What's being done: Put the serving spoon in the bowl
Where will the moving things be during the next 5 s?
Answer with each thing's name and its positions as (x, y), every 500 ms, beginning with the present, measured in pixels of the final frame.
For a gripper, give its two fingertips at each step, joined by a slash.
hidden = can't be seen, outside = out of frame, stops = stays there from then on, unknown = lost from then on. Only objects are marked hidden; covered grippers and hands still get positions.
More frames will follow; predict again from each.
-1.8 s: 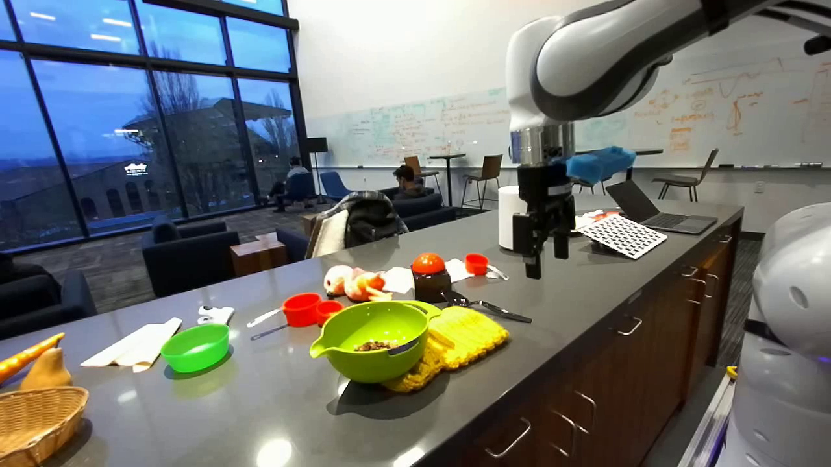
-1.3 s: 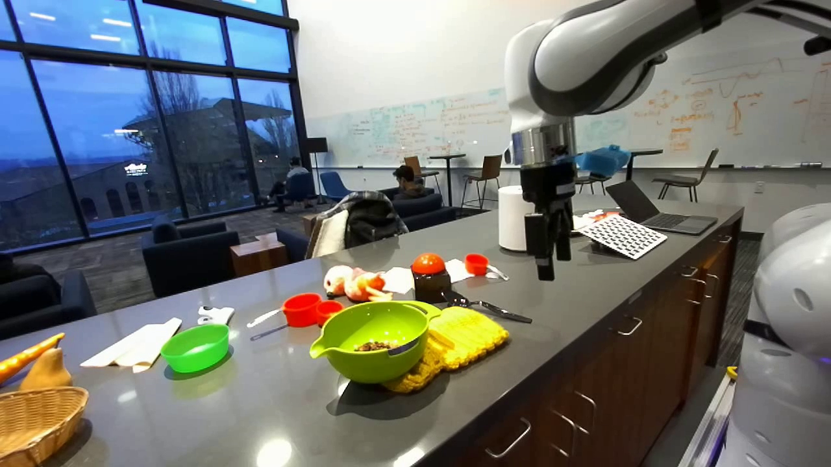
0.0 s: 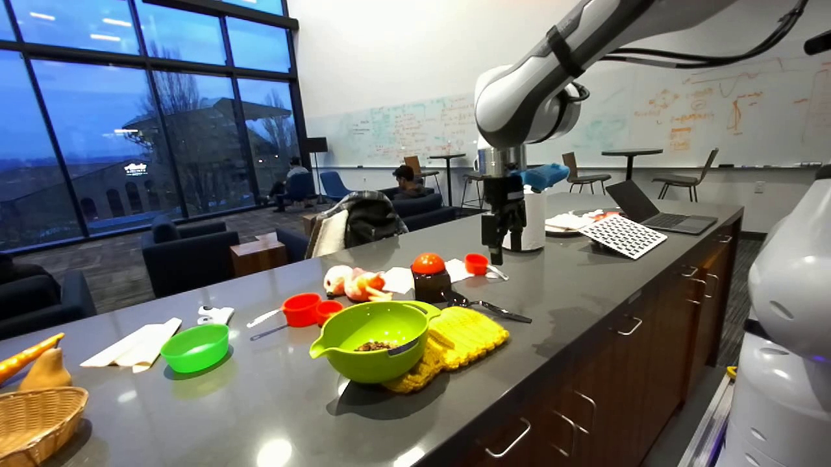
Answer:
gripper: (515, 252)/(497, 265) (517, 257)/(502, 271) (525, 274)/(514, 287) (513, 292)/(499, 303) (509, 297)/(495, 308) (507, 293)/(492, 304) (505, 292)/(492, 301) (508, 307)/(493, 314) stops

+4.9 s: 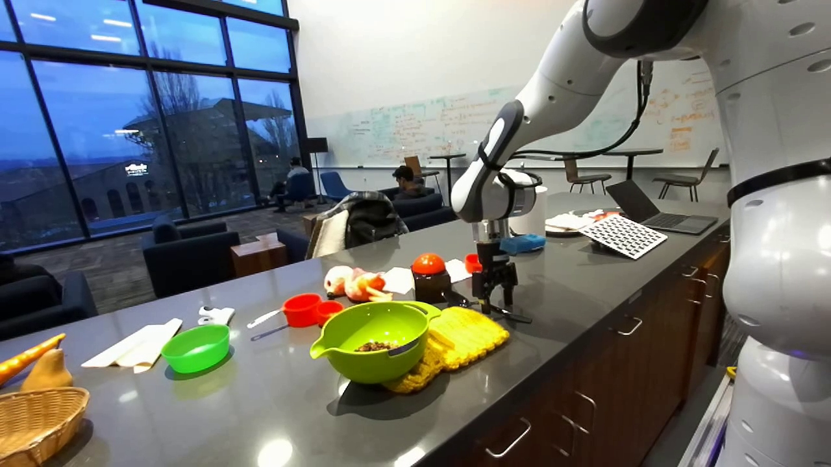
black serving spoon: (480, 306) (485, 302) (490, 299) (495, 292) (497, 284) (497, 259) (488, 234) (473, 224) (483, 221) (475, 231) (460, 256)
gripper: (508, 305)/(488, 315) (509, 305)/(492, 315) (509, 305)/(500, 311) (508, 307)/(507, 307) (511, 296)/(510, 296) (512, 270)/(511, 270) (505, 242)/(504, 243) (492, 234)/(492, 234) (514, 224)/(514, 224) (511, 231)/(511, 231) (492, 257)/(491, 257)

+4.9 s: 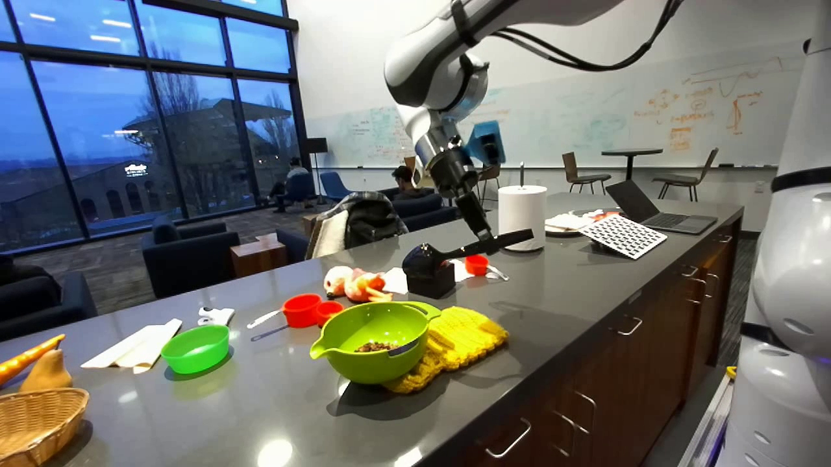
black serving spoon: (461, 253) (452, 277) (448, 289) (447, 294) (438, 297) (425, 295) (413, 299) (407, 311) (401, 323) stops
gripper: (494, 253)/(494, 253) (482, 276)/(482, 276) (476, 287)/(476, 287) (472, 290)/(472, 290) (463, 291)/(462, 292) (447, 290)/(446, 291) (437, 289)/(436, 291) (435, 280)/(428, 292) (430, 265)/(416, 282) (429, 238)/(408, 247) (446, 215)/(424, 220)

